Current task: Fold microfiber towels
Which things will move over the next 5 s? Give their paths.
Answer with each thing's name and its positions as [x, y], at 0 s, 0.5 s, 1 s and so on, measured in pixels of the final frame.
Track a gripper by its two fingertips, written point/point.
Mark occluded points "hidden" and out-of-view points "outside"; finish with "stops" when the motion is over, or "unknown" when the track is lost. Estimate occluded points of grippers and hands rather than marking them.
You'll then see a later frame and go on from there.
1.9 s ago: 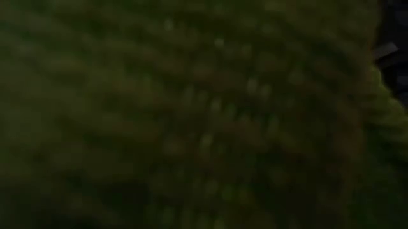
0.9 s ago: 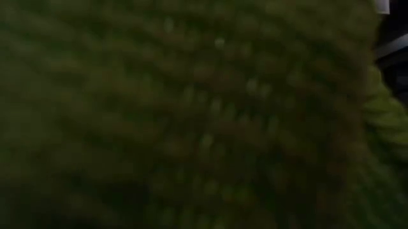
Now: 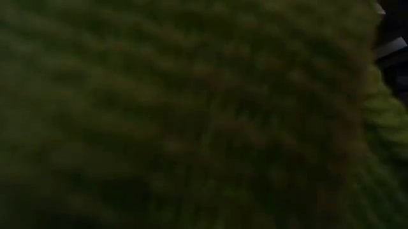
green microfiber towel: [194, 118] [102, 166] [96, 169] [96, 169] [96, 169] [96, 169] [96, 169] [96, 169] [96, 169] [92, 167] [84, 163]
left gripper: outside [87, 107]/[96, 104] [95, 107]/[101, 104] [101, 144]/[109, 142] [105, 142]/[116, 141] [112, 132]/[120, 130] [106, 139]/[114, 137] [109, 134]/[115, 132] [106, 138]/[114, 136] [75, 147]/[84, 146] [35, 146]/[44, 146]
right gripper: outside [163, 149]/[164, 146] [197, 133]/[196, 130] [237, 133]/[228, 130] [279, 139]/[258, 134] [283, 139]/[263, 135] [283, 139]/[265, 133] [283, 139]/[265, 133] [282, 134]/[263, 128] [302, 116]/[288, 116] [311, 98]/[300, 103]

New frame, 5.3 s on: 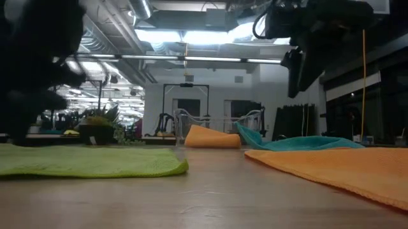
green microfiber towel: [78, 161] [78, 161] [102, 163] [106, 164] stops
left gripper: [13, 145]/[22, 144] [84, 142]/[90, 143] [129, 154]/[142, 155] [154, 133]/[158, 132] [170, 121]/[182, 119] [173, 117]/[184, 113] [165, 119]/[173, 115] [75, 143]/[81, 141] outside outside outside
right gripper: [302, 91]/[291, 97] [258, 79]/[254, 76] [272, 88]/[268, 85] [273, 90]/[270, 87] [261, 81]/[258, 79] [245, 74]/[241, 71] [228, 87]/[225, 84] [211, 120]/[206, 116] [189, 111]/[184, 107] [188, 96]/[182, 104] [190, 86]/[184, 105]

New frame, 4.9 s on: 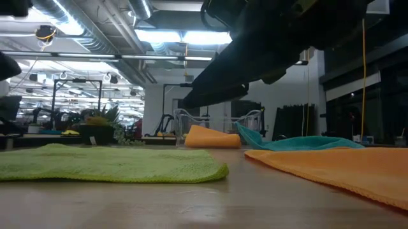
green microfiber towel: [106, 164] [106, 164] [106, 164] [105, 163] [102, 163] [113, 166] [102, 124] [97, 125] [94, 139] [92, 150] [92, 153]
right gripper: [191, 86]/[184, 105] [189, 97]/[182, 112] [185, 146]/[172, 147] [180, 182]/[166, 170] [177, 178]/[168, 170] [196, 185]/[188, 178] [192, 91]/[186, 85] [178, 88]/[174, 84] [168, 109]/[164, 106] [167, 118]/[164, 115] [184, 106]/[180, 103]

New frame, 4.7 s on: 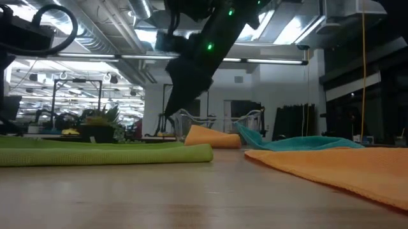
green microfiber towel: [92, 153] [92, 153] [91, 155] [88, 158] [83, 159] [78, 159] [73, 159] [74, 162] [83, 171] [92, 181] [92, 181]
right gripper: [168, 117]/[165, 114] [194, 99]/[190, 95] [203, 120]/[198, 116] [186, 110]/[174, 101] [170, 134]/[154, 129] [133, 146]/[114, 142] [81, 134]/[59, 127] [62, 132]/[40, 124] [94, 143]/[76, 138] [126, 155]/[112, 151] [264, 110]/[246, 109]

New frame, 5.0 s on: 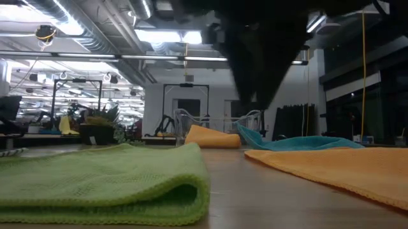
green microfiber towel: [92, 181] [92, 181] [84, 176] [75, 172] stops
right gripper: [264, 110]/[246, 109] [222, 88]/[213, 85] [172, 123]/[164, 120] [122, 158]/[116, 155] [143, 100]/[138, 95] [168, 104]/[160, 98] [159, 102]/[152, 95] [156, 133]/[145, 121] [154, 163]/[139, 147] [152, 194]/[133, 172] [150, 193]/[133, 171]

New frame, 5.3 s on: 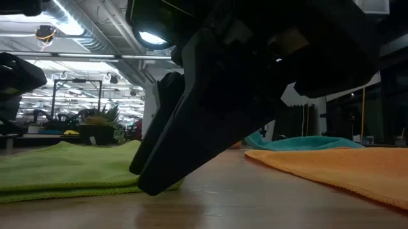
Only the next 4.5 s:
green microfiber towel: [76, 170] [74, 168] [67, 167] [62, 167] [70, 163] [89, 94] [76, 108] [75, 133] [76, 148] [77, 156]
right gripper: [149, 193]/[133, 170] [150, 193]/[137, 170] [138, 193]/[130, 176] [129, 187]/[121, 179] [135, 181]/[128, 174] [182, 75]/[168, 63] [142, 58]/[133, 49] [137, 94]/[130, 87] [139, 118]/[133, 113] [142, 119]/[137, 115]

